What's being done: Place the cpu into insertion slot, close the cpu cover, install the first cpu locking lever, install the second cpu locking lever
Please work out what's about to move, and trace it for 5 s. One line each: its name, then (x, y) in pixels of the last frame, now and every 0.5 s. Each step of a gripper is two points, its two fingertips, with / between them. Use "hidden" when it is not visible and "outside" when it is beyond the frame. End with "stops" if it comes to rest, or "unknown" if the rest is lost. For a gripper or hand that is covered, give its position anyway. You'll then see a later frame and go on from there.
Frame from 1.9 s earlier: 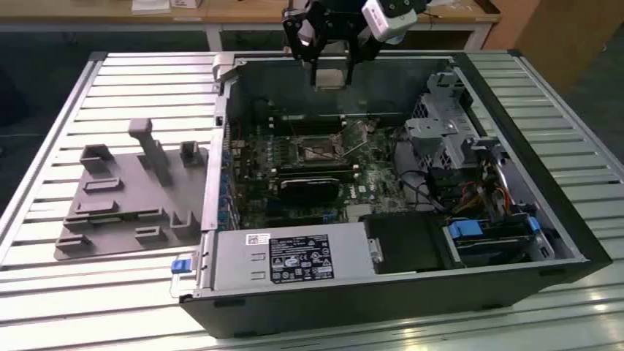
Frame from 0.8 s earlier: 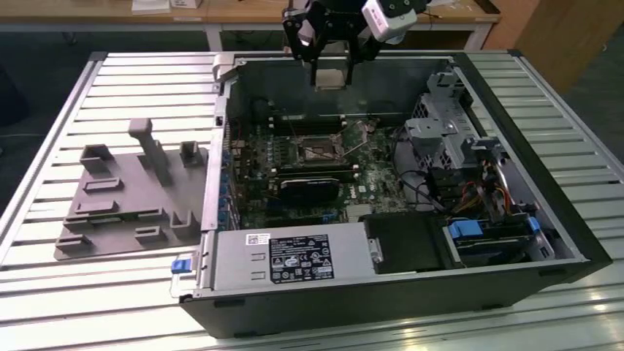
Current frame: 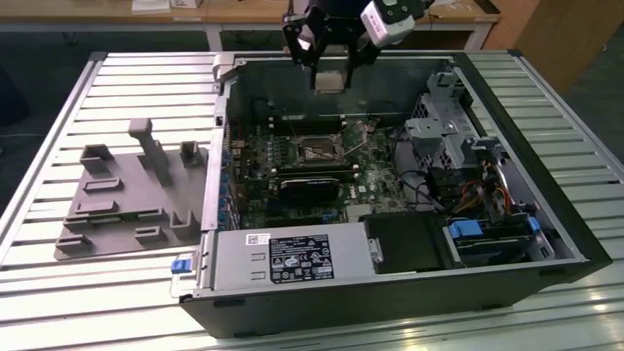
silver CPU chip: (330, 83) (329, 87) (328, 92) (328, 96) (327, 101) (327, 106) (327, 111) (327, 114) (327, 116) stops
gripper: (343, 91)/(315, 92) (342, 95)/(315, 95) (341, 100)/(314, 100) (341, 104)/(314, 104) (340, 108)/(314, 109) (339, 112)/(313, 113) (339, 117)/(313, 117) (339, 120)/(313, 121) (339, 122)/(313, 122) stops

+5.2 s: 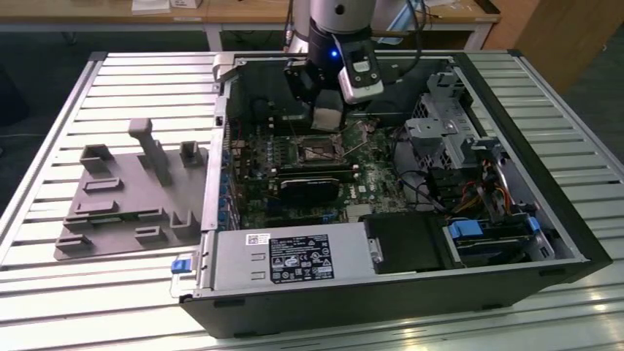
silver CPU chip: (327, 120) (327, 120) (327, 121) (327, 123) (328, 124) (328, 125) (328, 127) (328, 128) stops
gripper: (340, 127)/(315, 123) (341, 130)/(316, 124) (341, 132)/(317, 124) (341, 134)/(318, 125) (341, 136)/(319, 126) (341, 138)/(321, 127) (341, 140)/(322, 127) (341, 142)/(323, 128) (341, 144)/(324, 129) stops

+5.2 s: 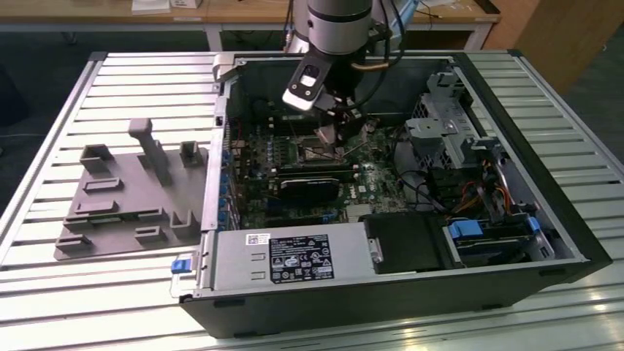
gripper: (339, 148)/(328, 131) (339, 150)/(329, 132) (338, 151)/(330, 133) (337, 153)/(331, 135) (336, 154)/(332, 135) (334, 152)/(330, 134) (331, 149)/(327, 132) (328, 148)/(325, 131) (326, 148)/(323, 130) stops

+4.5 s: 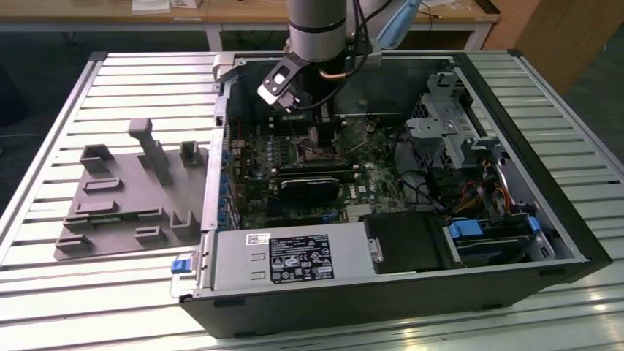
silver CPU chip: (321, 135) (320, 137) (319, 139) (318, 141) (318, 142) (318, 144) stops
gripper: (325, 148)/(322, 131) (323, 151)/(320, 134) (322, 153)/(319, 136) (321, 155)/(319, 138) (321, 157)/(319, 140) (320, 158)/(319, 141) stops

